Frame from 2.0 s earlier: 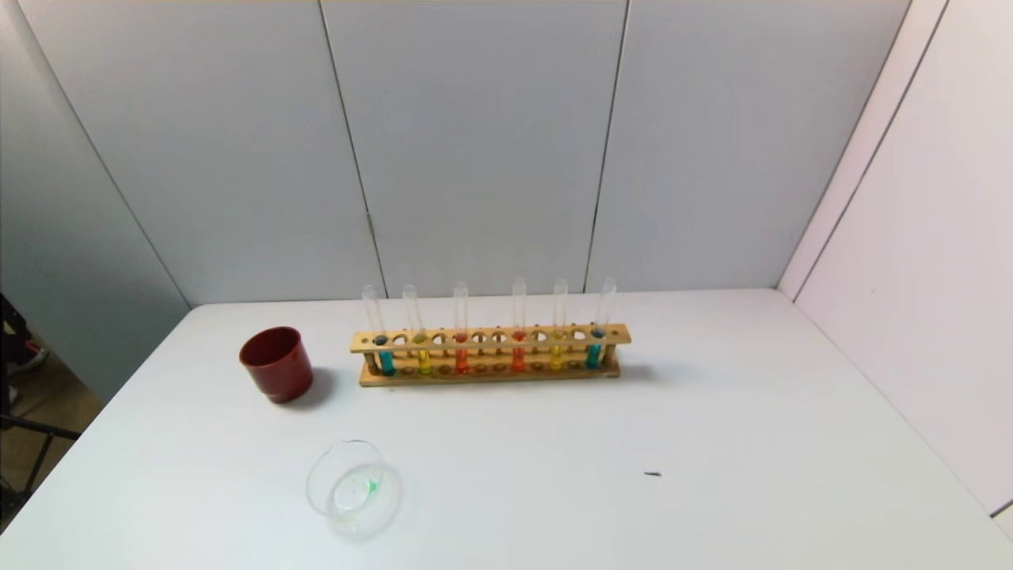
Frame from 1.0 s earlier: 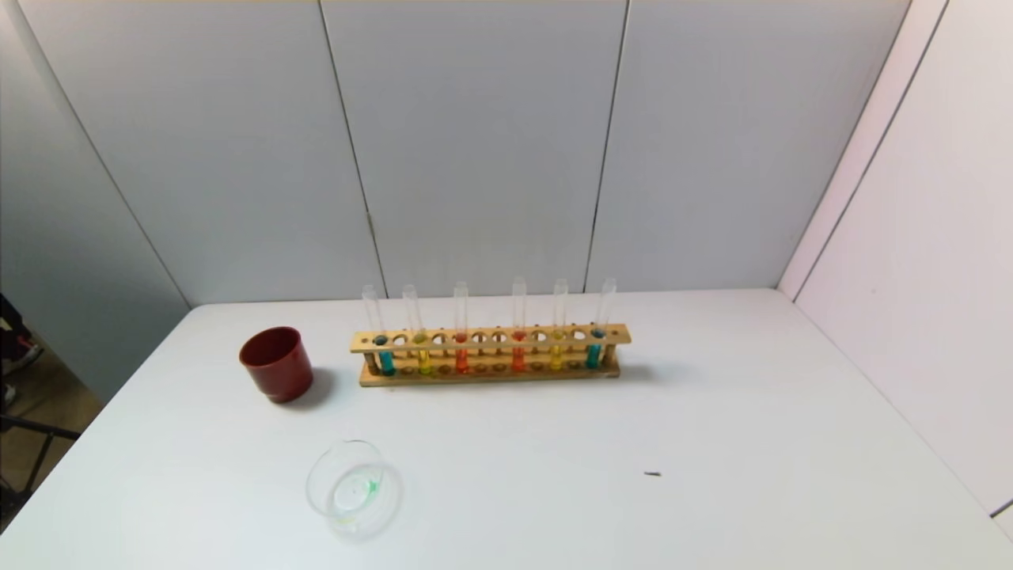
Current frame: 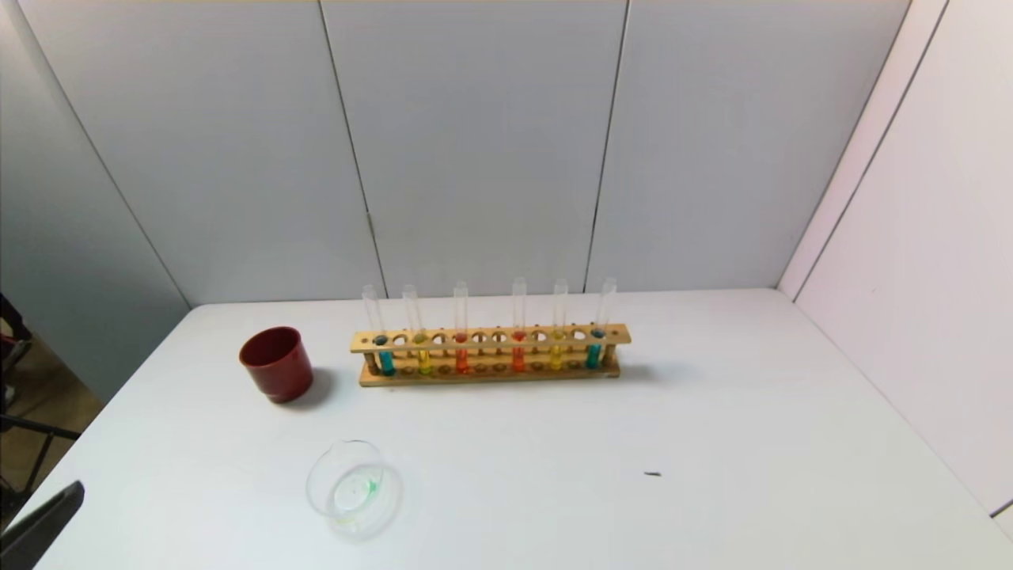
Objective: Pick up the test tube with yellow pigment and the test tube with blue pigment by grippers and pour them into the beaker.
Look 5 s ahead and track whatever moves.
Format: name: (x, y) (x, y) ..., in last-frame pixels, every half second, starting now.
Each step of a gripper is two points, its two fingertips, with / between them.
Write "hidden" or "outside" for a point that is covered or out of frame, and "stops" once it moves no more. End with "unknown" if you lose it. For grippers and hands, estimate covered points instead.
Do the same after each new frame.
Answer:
test tube with blue pigment: (378, 331) (378, 331) (378, 331) (378, 331) (378, 331) (378, 331) (378, 331) (378, 331) (378, 331) (375, 321) (370, 304)
robot's left gripper: outside/(72, 504) (92, 326)/(193, 345) (228, 298)/(306, 314) (291, 297)/(358, 308) (318, 304)/(380, 311) (334, 301)/(395, 308) (341, 298)/(401, 303) (367, 302)/(391, 304) (374, 304)/(385, 304) (370, 298)/(380, 299) (365, 279)/(377, 280)

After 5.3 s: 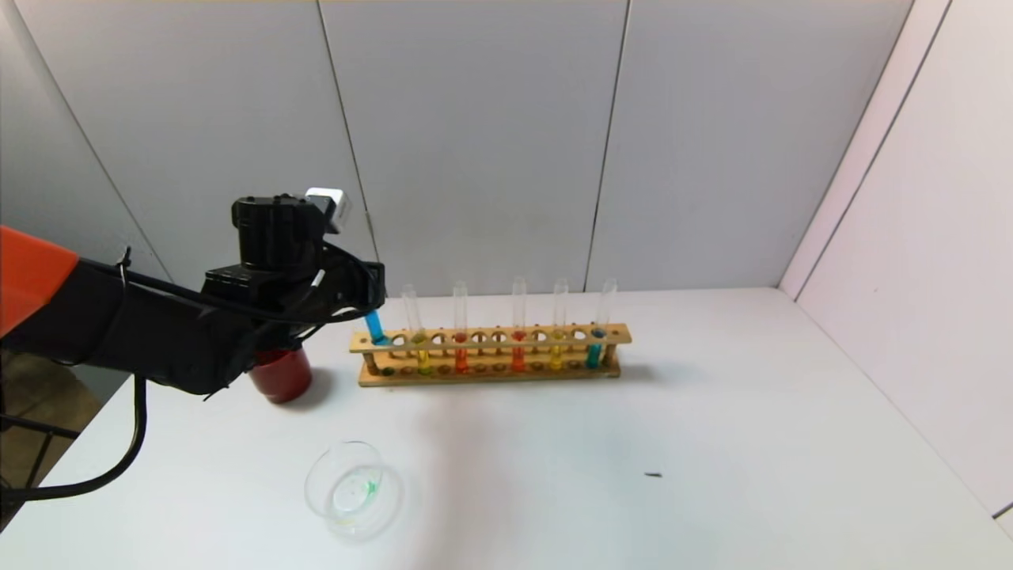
test tube with blue pigment: (367, 295) (334, 296) (301, 298) (272, 314) (253, 359) (234, 404) (222, 435) (212, 455) (207, 465) (209, 471) (216, 486)
robot's left gripper: (364, 270)/(376, 271) (359, 239)/(371, 239) (326, 227)/(339, 228) (266, 278)/(281, 280) (236, 354)/(252, 358) (237, 375)/(251, 382) (256, 397)/(268, 405) (252, 413)/(262, 424) (251, 427)/(260, 438) (257, 428)/(265, 440) (265, 456)/(271, 469)

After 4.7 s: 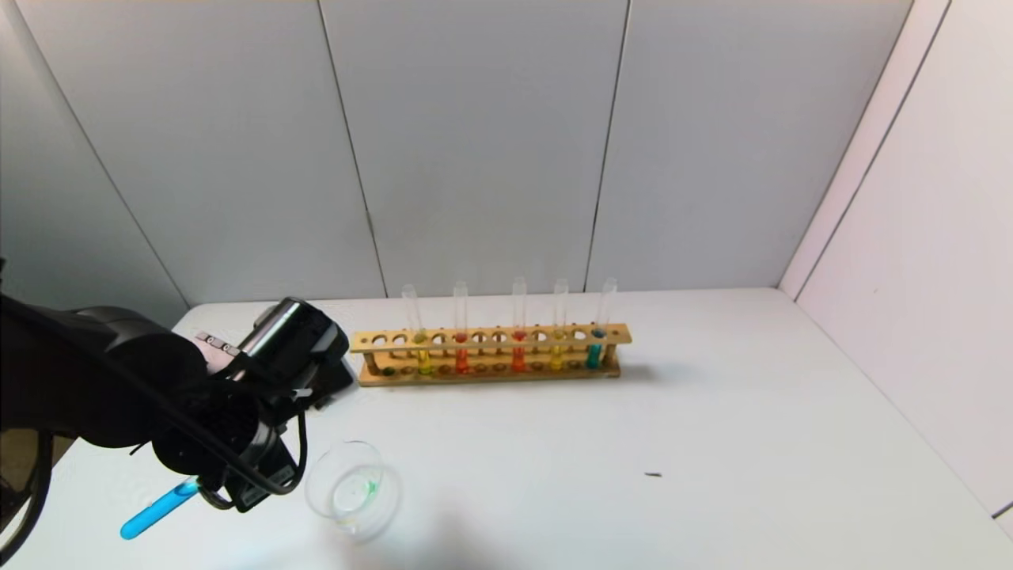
test tube with blue pigment: (211, 473) (219, 493) (227, 500) (228, 499) (228, 498) (230, 493) (232, 488) (235, 484) (239, 482) (242, 480) (231, 471)
robot's left gripper: (256, 441)/(263, 454) (263, 466)/(268, 480) (272, 475)/(276, 490) (274, 476)/(277, 491) (271, 480)/(273, 495) (268, 477)/(269, 492) (271, 473)/(272, 489) (270, 477)/(269, 494) (272, 480)/(271, 496) (276, 477)/(276, 494) (280, 456)/(286, 471)

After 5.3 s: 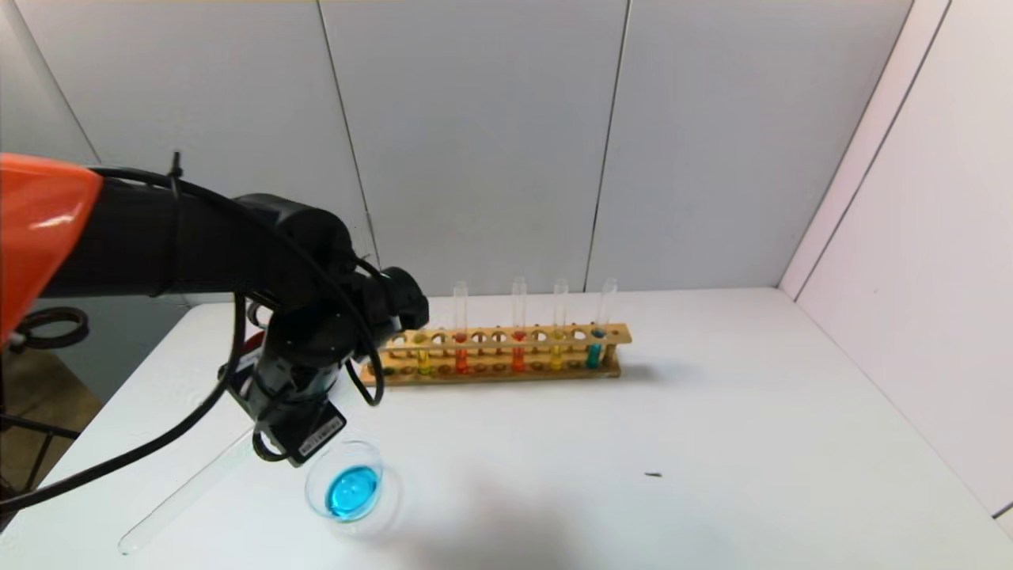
test tube with blue pigment: (223, 464) (216, 408) (253, 350) (256, 301) (256, 274) (262, 291) (268, 309) (274, 329) (280, 332) hidden hidden
robot's left gripper: (267, 423)/(278, 435) (255, 360)/(269, 368) (273, 306)/(287, 310) (262, 263)/(276, 265) (259, 244)/(273, 244) (266, 253)/(279, 253) (272, 280)/(284, 281) (273, 304)/(285, 304) (255, 295)/(298, 296) (265, 269)/(341, 275) (287, 290)/(370, 292)

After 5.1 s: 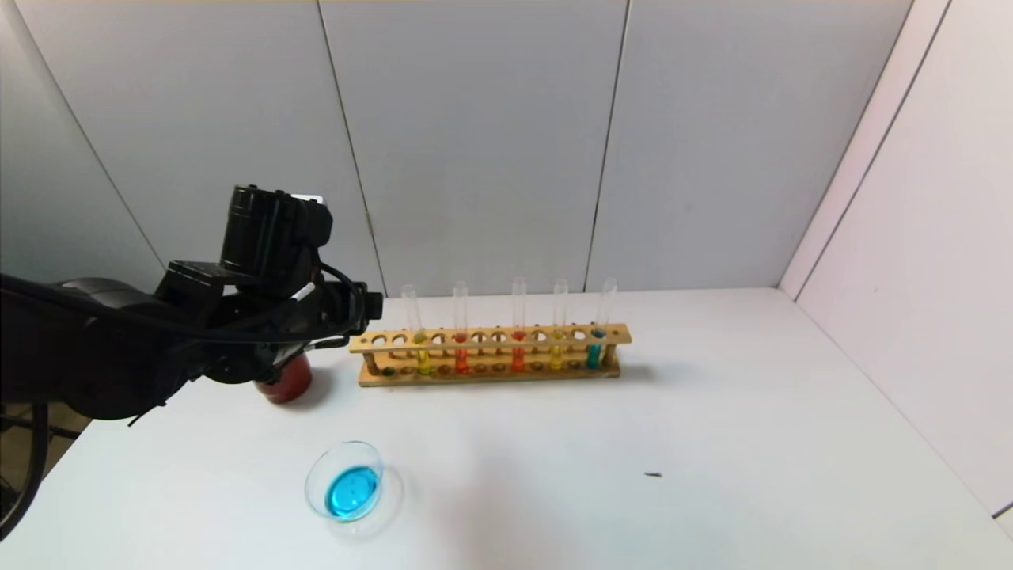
test tube with yellow pigment: (416, 329) (416, 329) (416, 329) (416, 329) (416, 329) (416, 329) (416, 327) (414, 312) (412, 295) (401, 273) (350, 285)
robot's left gripper: (295, 297)/(378, 298) (351, 303)/(428, 305) (377, 304)/(447, 307) (379, 300)/(445, 300) (382, 302)/(443, 303) (404, 303)/(421, 304) (411, 304)/(422, 304) (411, 288)/(423, 289) (409, 265)/(421, 265) (408, 239)/(420, 239) (367, 240)/(381, 241)

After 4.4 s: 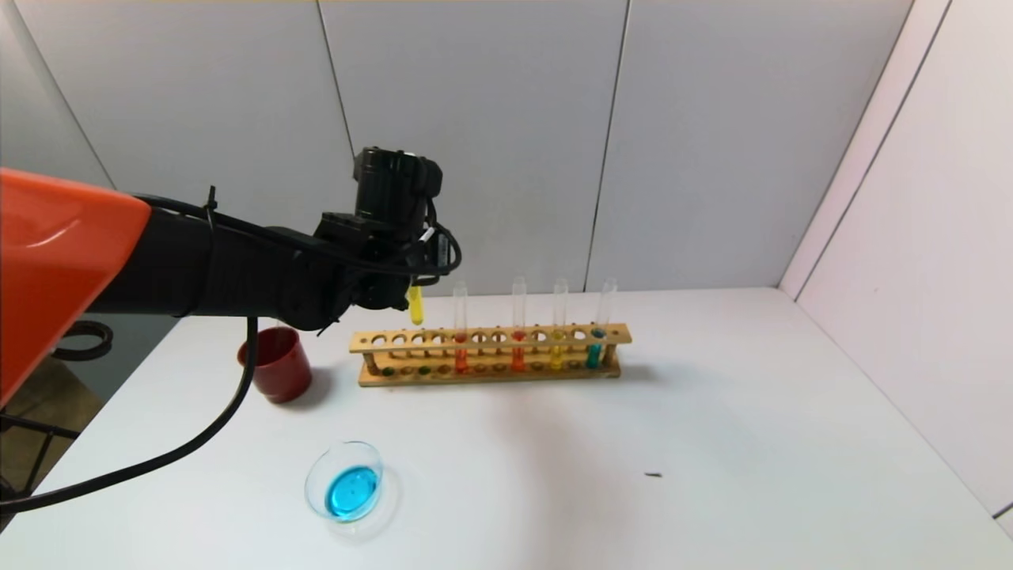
test tube with yellow pigment: (411, 271) (360, 283) (287, 315) (214, 370) (196, 410) (200, 439) (202, 457) (204, 475) (209, 488) (216, 490) (223, 491)
robot's left gripper: (409, 243)/(422, 243) (381, 236)/(394, 237) (288, 284)/(304, 287) (229, 338)/(245, 345) (224, 367)/(236, 378) (233, 412)/(242, 425) (240, 450)/(245, 465) (252, 460)/(255, 475) (252, 469)/(254, 485) (260, 473)/(262, 489) (263, 475)/(263, 491)

